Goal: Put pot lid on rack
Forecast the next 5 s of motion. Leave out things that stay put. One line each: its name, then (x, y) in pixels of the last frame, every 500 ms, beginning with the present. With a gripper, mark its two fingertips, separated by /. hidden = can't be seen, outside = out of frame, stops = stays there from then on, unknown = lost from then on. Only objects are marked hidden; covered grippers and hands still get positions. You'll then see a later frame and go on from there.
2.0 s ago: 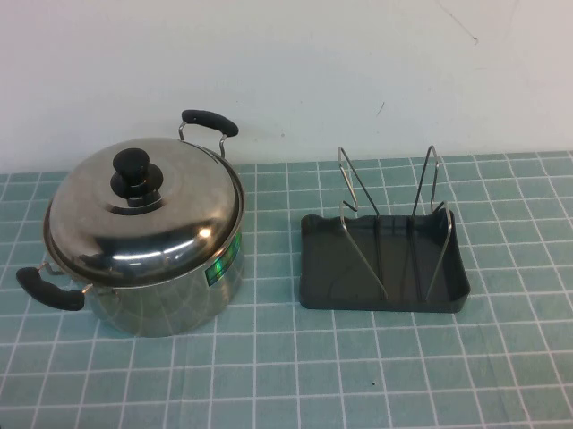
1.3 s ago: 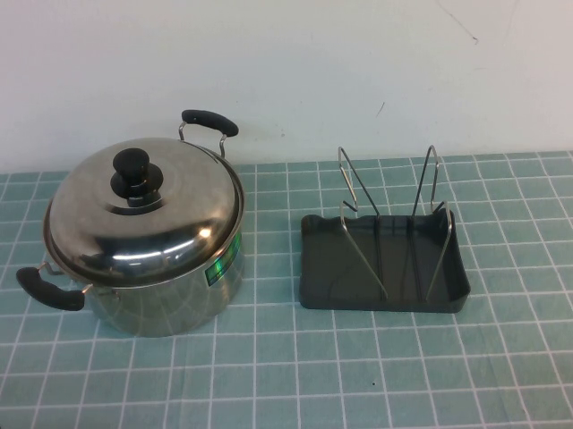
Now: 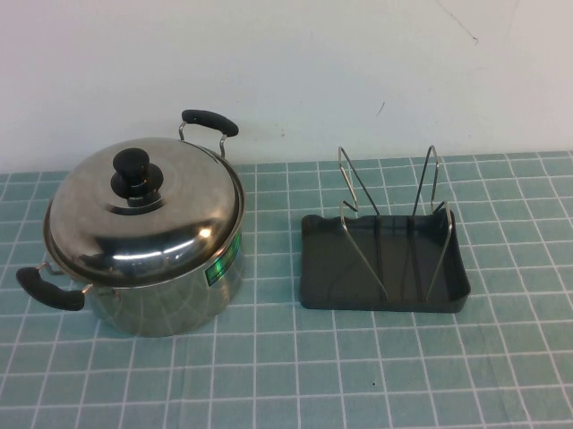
steel pot lid with black knob: (143, 209) (143, 209) (143, 209) (143, 209) (145, 204) (158, 107) (272, 92) (342, 115) (378, 116) (410, 112) (409, 107)
robot's left gripper: outside outside outside/(10, 131) (94, 102)/(157, 115) (130, 148)/(157, 154) (105, 10)/(135, 16) outside outside/(316, 6) (288, 2)/(319, 15) (221, 3)/(299, 38) (136, 98)/(138, 98)
robot's right gripper: outside outside outside outside outside outside outside (470, 116)/(448, 146) (460, 65)/(453, 68) (462, 48)/(461, 49) (384, 124)/(389, 121)

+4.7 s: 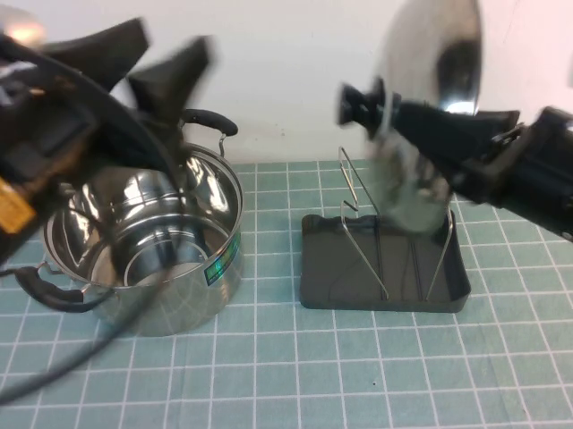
steel pot lid with black knob: (423, 110) (399, 106) (376, 102) (353, 97) (359, 127) (365, 156) (371, 185) stops
wire rack with black tray: (384, 248) (383, 247) (382, 246) (381, 245) (376, 243) (371, 241) (366, 239) stops
robot's left gripper: (155, 29)/(203, 39) (133, 106)/(134, 106) (135, 138)/(135, 138) (148, 154)/(149, 154) (149, 153)/(149, 153) (149, 154)/(150, 154) (73, 155)/(73, 155) outside outside outside outside
robot's right gripper: (416, 108)/(421, 106) (354, 149)/(361, 143) (356, 119)/(360, 116) (337, 91)/(340, 89) (335, 161)/(339, 160) (365, 141)/(388, 140) (475, 18)/(478, 20) (504, 39)/(504, 39) outside outside outside

